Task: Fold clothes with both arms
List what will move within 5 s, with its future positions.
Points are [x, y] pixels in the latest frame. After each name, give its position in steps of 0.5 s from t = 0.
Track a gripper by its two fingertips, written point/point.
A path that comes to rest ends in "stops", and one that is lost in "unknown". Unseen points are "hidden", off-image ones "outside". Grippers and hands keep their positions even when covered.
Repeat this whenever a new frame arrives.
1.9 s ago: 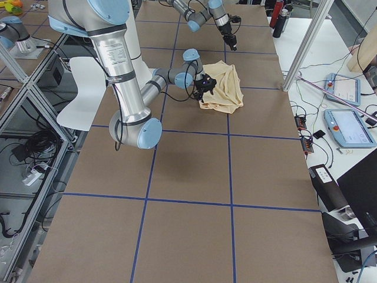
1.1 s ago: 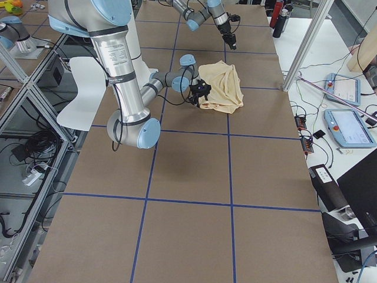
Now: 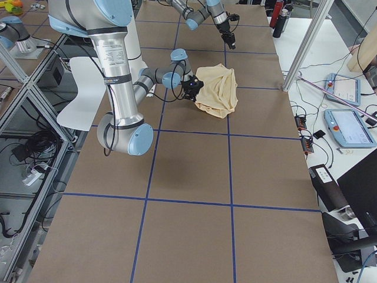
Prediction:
pale yellow shirt: [216, 90] [199, 94] [182, 98] [182, 98] [182, 98] [182, 98] [182, 98] [182, 98] [185, 96] [201, 89] [209, 85]
robot's left gripper: [231, 48]/[234, 49] [228, 48]/[231, 48] [225, 49]/[227, 50] [208, 57]/[211, 58] [190, 68]/[192, 70] [187, 71]/[188, 73] [187, 73]/[189, 75] [188, 74]/[188, 75] [197, 70]/[197, 70] [224, 65]/[224, 65] [238, 67]/[238, 67]
robot's right gripper: [196, 101]/[195, 102] [164, 95]/[164, 95] [151, 92]/[148, 93] [179, 85]/[167, 91] [209, 88]/[197, 95] [214, 91]/[202, 99] [215, 94]/[204, 102] [216, 98]/[205, 106] [217, 100]/[206, 108] [217, 102]/[205, 110] [217, 98]/[206, 106]

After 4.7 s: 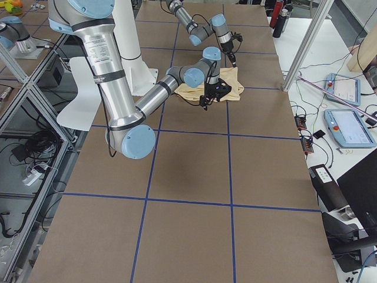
robot's left gripper: [234, 67]/[234, 67] [238, 65]/[239, 66] [232, 56]/[233, 58] [230, 53]/[231, 55] [229, 53]/[231, 55] [230, 53]/[231, 55] [229, 53]/[231, 55] [229, 53]/[230, 54] [213, 52]/[215, 52] [185, 64]/[188, 64] [175, 70]/[179, 71]
robot's right gripper: [217, 102]/[206, 110] [213, 92]/[202, 99] [198, 82]/[186, 88] [185, 83]/[173, 89] [184, 87]/[172, 92] [184, 88]/[173, 93] [181, 91]/[177, 93] [180, 90]/[179, 91] [178, 90]/[177, 90] stops

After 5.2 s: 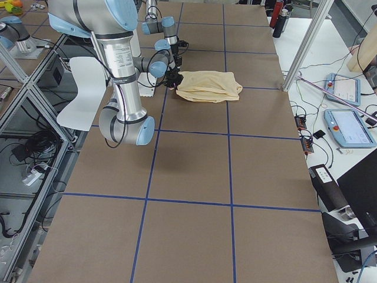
pale yellow shirt: [207, 86] [207, 86] [206, 86] [205, 86] [205, 85] [205, 85] [206, 85] [209, 85] [212, 84] [213, 83] [215, 83]
robot's left gripper: [175, 71]/[179, 72] [175, 72]/[178, 73] [178, 72]/[178, 72] [176, 67]/[176, 67] [172, 56]/[172, 56] [184, 56]/[184, 56] [203, 56]/[203, 56] [217, 58]/[218, 58] [227, 62]/[227, 62] [235, 59]/[237, 59] [234, 51]/[237, 51]
robot's right gripper: [177, 90]/[176, 90] [176, 90]/[176, 90] [177, 90]/[176, 90] [175, 89]/[174, 90] [171, 84]/[170, 84] [189, 82]/[189, 82] [207, 85]/[206, 85] [216, 88]/[215, 88] [225, 91]/[224, 91] [240, 89]/[231, 93] [248, 89]/[235, 96]

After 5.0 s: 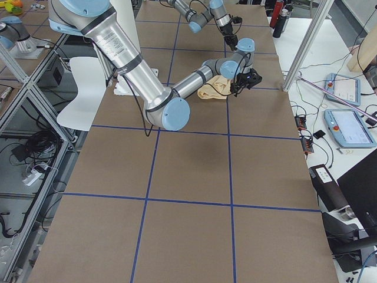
robot's left gripper: [234, 50]/[237, 51] [226, 38]/[227, 40] [224, 20]/[221, 23] outside/[219, 4] outside outside outside outside outside stops
robot's right gripper: [248, 90]/[236, 96] [246, 109]/[236, 120] [238, 134]/[233, 150] [227, 161]/[226, 180] [218, 170]/[221, 190] [217, 170]/[220, 190] [216, 166]/[218, 186] [211, 163]/[213, 183] [210, 163]/[211, 183] [209, 169]/[210, 189] [210, 175]/[212, 195]

